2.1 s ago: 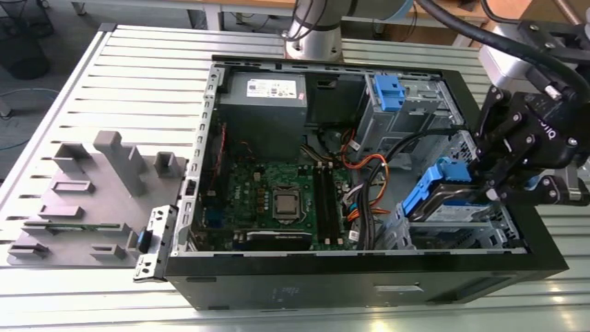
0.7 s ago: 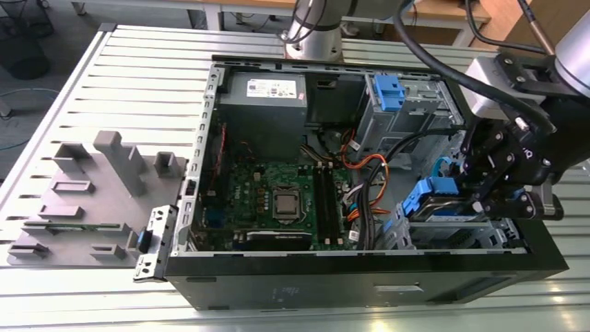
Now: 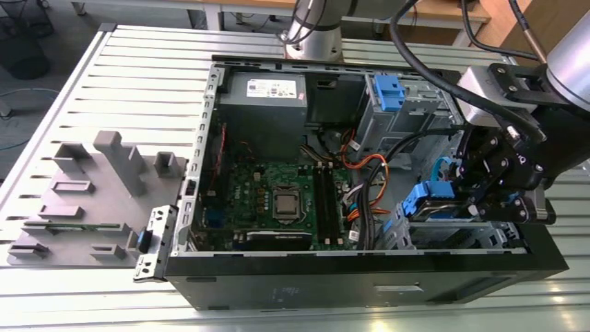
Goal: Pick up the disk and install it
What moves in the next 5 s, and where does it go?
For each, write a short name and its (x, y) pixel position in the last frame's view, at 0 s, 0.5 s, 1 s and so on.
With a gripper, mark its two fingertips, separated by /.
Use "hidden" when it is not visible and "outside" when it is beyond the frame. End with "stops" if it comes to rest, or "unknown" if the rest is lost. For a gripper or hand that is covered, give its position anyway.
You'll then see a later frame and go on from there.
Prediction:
hard disk in blue caddy: (431, 207) (432, 211) (437, 221) stops
gripper: (458, 194)/(465, 213) (458, 193)/(466, 215) (457, 189)/(468, 218) (458, 189)/(469, 218) (458, 189)/(469, 218) (458, 188)/(468, 216) (457, 187)/(468, 216) (457, 187)/(468, 216) (458, 187)/(468, 215) (461, 183)/(472, 212) (465, 178)/(477, 207)

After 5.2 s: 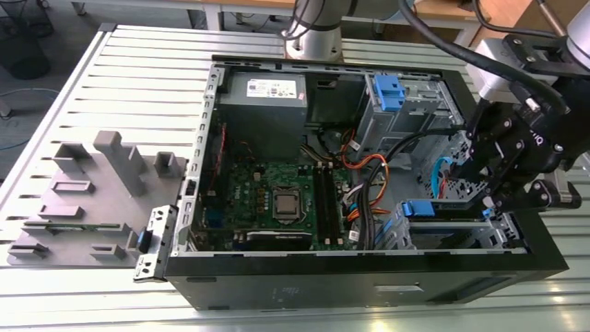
gripper: (467, 176)/(479, 205) (469, 173)/(482, 202) (470, 173)/(482, 202) (469, 171)/(481, 200) (466, 165)/(478, 194) (464, 160)/(475, 187) (463, 156)/(474, 183) (461, 153)/(472, 179) (460, 153)/(470, 179) (459, 154)/(470, 180) (459, 159)/(470, 185)

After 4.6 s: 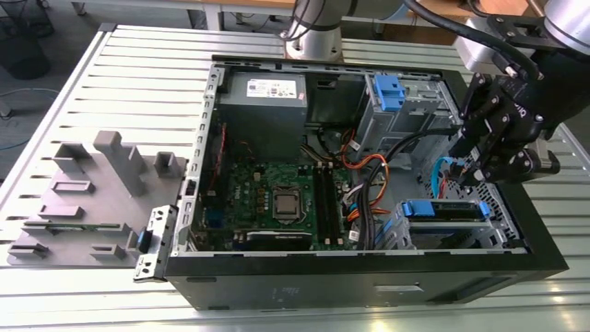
gripper: (459, 155)/(470, 181) (459, 160)/(470, 186) (460, 163)/(471, 188) (459, 164)/(470, 189) (458, 165)/(469, 190) (458, 165)/(469, 190) (460, 171)/(466, 185) (462, 176)/(464, 180) stops

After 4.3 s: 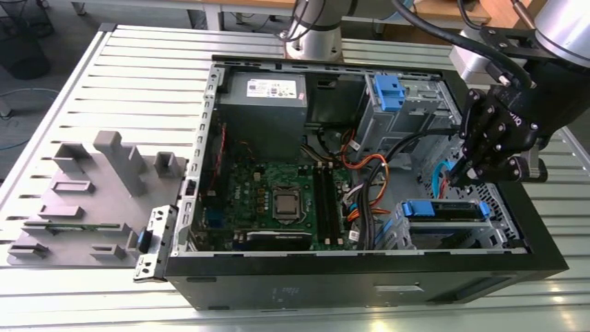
gripper: (462, 176)/(464, 180) (462, 178)/(464, 183) (462, 179)/(464, 183) (463, 181)/(465, 186) (463, 182)/(465, 186) (464, 182)/(466, 187) (465, 186)/(467, 190) (465, 189)/(467, 194) stops

